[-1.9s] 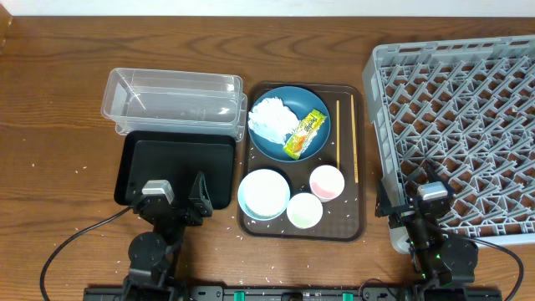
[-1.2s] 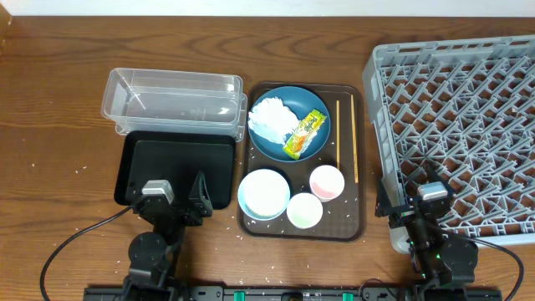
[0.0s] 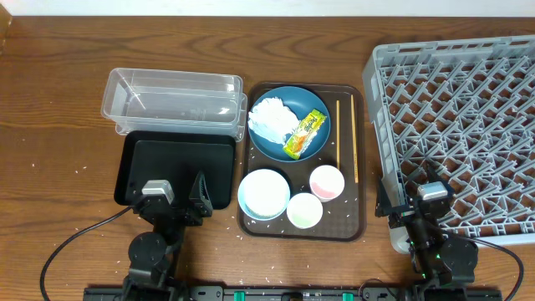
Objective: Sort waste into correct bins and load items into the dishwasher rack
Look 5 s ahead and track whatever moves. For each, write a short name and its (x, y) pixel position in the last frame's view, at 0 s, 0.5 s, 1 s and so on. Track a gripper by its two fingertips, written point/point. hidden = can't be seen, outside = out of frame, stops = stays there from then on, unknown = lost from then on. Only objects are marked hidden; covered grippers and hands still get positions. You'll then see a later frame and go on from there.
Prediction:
pale green cup: (304, 210) (304, 210) (304, 210) (304, 210) (304, 210) (304, 210) (304, 210) (304, 210) (304, 210) (297, 195) (288, 176)
left gripper: (134, 176)/(201, 172) (134, 176)/(201, 172) (134, 176)/(201, 172) (134, 176)/(201, 172) (143, 173)/(209, 175) (174, 160)/(222, 174) (222, 149)/(237, 166) (268, 163)/(269, 175) (301, 185)/(293, 201) (291, 178)/(286, 194) (269, 164)/(271, 177)
right gripper: (380, 181)/(430, 166) (380, 181)/(430, 166) (380, 181)/(430, 166) (380, 181)/(430, 166) (372, 185)/(419, 166) (362, 188)/(402, 169) (364, 176)/(389, 167) (359, 165)/(367, 161) (359, 169)/(366, 163) (357, 168)/(364, 162) (354, 165)/(361, 160)

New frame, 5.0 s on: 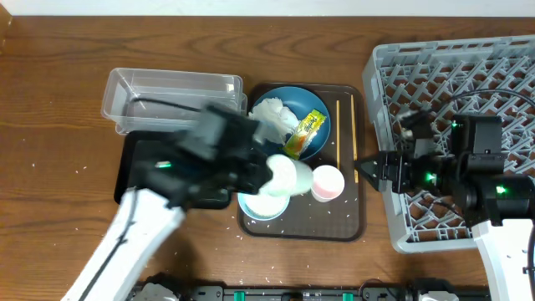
pale green cup: (288, 176) (291, 168) (336, 153) (422, 166) (456, 183) (450, 188) (447, 190) (447, 190) hidden hidden hidden
pink cup: (326, 183) (326, 183) (326, 183) (326, 183) (326, 183) (326, 183) (326, 186) (322, 186) (309, 173) (295, 161) (348, 160)
left gripper: (269, 164)/(271, 177) (271, 165)/(271, 171) (275, 169)/(275, 175) (275, 172)/(275, 177) (283, 172)/(282, 179) (296, 172)/(294, 183) (311, 175)/(306, 188) (320, 176)/(312, 190) (301, 165)/(296, 176) (281, 154)/(279, 162) (283, 153)/(282, 160)
right gripper: (354, 165)/(361, 160) (294, 191)/(303, 150) (333, 170)/(347, 146) (409, 174)/(427, 156) (434, 176)/(452, 158) (421, 165)/(437, 148) (411, 165)/(424, 152) (397, 172)/(407, 163) (357, 182)/(369, 160) (317, 191)/(332, 157) (353, 190)/(372, 159)

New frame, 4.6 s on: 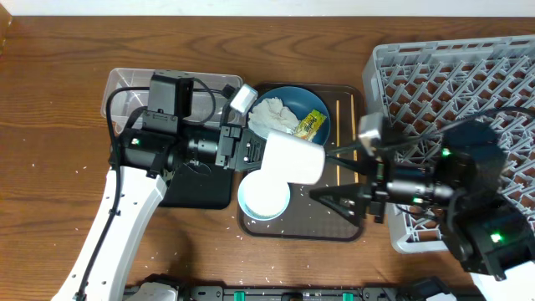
pink cup: (293, 158) (362, 161) (432, 163) (480, 173) (493, 193) (499, 201) stops
left gripper: (278, 151)/(276, 159) (285, 154)/(284, 160) (292, 156)/(291, 161) (297, 157)/(296, 162) (297, 157)/(296, 162) (293, 166)/(290, 175) (290, 179)/(284, 192) (293, 188)/(283, 203) (293, 195)/(282, 207) (291, 197)/(280, 205) (266, 177)/(259, 184)
right gripper: (309, 193)/(324, 156) (364, 190)/(384, 160) (418, 186)/(445, 163) (460, 187)/(482, 165) (483, 194)/(485, 167) (465, 180)/(472, 159) (432, 163)/(449, 152) (417, 163)/(427, 157) (410, 164)/(417, 160) stops

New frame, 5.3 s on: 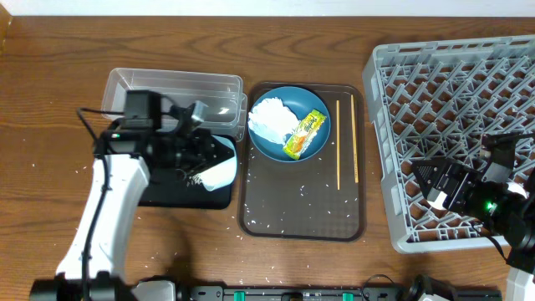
light blue bowl: (217, 164) (214, 157) (211, 150) (212, 155) (230, 166) (256, 180) (275, 189) (293, 198) (304, 203) stops
crumpled white napkin: (273, 120) (273, 120) (273, 120) (273, 120) (273, 120) (273, 120) hidden hidden hidden hidden (269, 100)
yellow snack wrapper: (304, 134) (304, 134) (304, 134) (304, 134) (304, 134) (304, 134) (304, 134) (304, 134) (302, 134) (296, 135) (291, 137)
left gripper: (232, 150)/(232, 156) (223, 145)/(223, 151) (214, 140)/(214, 145) (214, 142)/(214, 147) (237, 157)/(236, 163) (268, 171)/(265, 179) (273, 150)/(269, 161) (279, 128)/(273, 143) (281, 114)/(275, 129) (278, 109)/(273, 122) (275, 105)/(272, 114)

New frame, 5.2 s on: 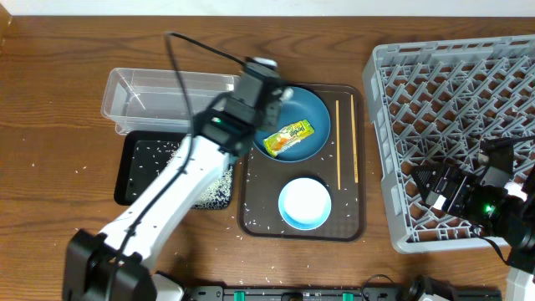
crumpled white napkin: (269, 100) hidden (188, 112) (188, 112) (188, 112) (188, 112) (188, 112) (188, 112) hidden (188, 112) (188, 112)
yellow snack wrapper: (288, 137) (288, 137) (288, 137) hidden hidden (290, 126) (291, 128) hidden (206, 107) stops
dark blue plate: (289, 124) (289, 124) (289, 124) (285, 114) (283, 115) stops
left gripper: (274, 103)/(271, 111) (259, 104)/(256, 114) (286, 122)/(278, 140) (300, 122)/(292, 143) (304, 124)/(296, 143) (299, 121)/(293, 135) (297, 125)/(292, 135) (293, 120)/(289, 128) (227, 100)/(228, 108) (192, 88)/(211, 97) (187, 109)/(206, 127)

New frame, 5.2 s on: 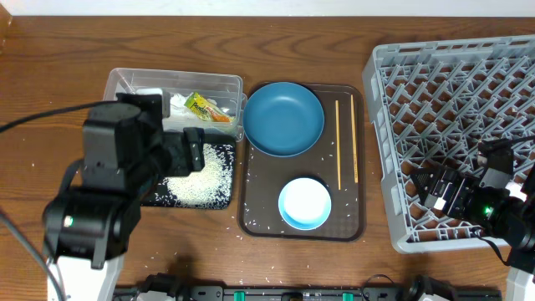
light blue bowl: (304, 203) (304, 203) (304, 203) (304, 203) (304, 203) (304, 203) (304, 203) (304, 203) (304, 203) (332, 171) (369, 128)
left gripper: (191, 125)/(203, 149) (168, 131)/(205, 146) (146, 136)/(206, 144) (146, 170)/(214, 174) (155, 173)/(217, 181) stops
right gripper: (410, 173)/(416, 168) (410, 173)/(416, 168) (410, 173)/(416, 168) (410, 173)/(416, 168) (410, 173)/(416, 168) (406, 173)/(413, 168) (386, 174)/(395, 169) (357, 184)/(368, 180) (329, 193)/(341, 190) (340, 165)/(350, 159) (369, 122)/(375, 110)

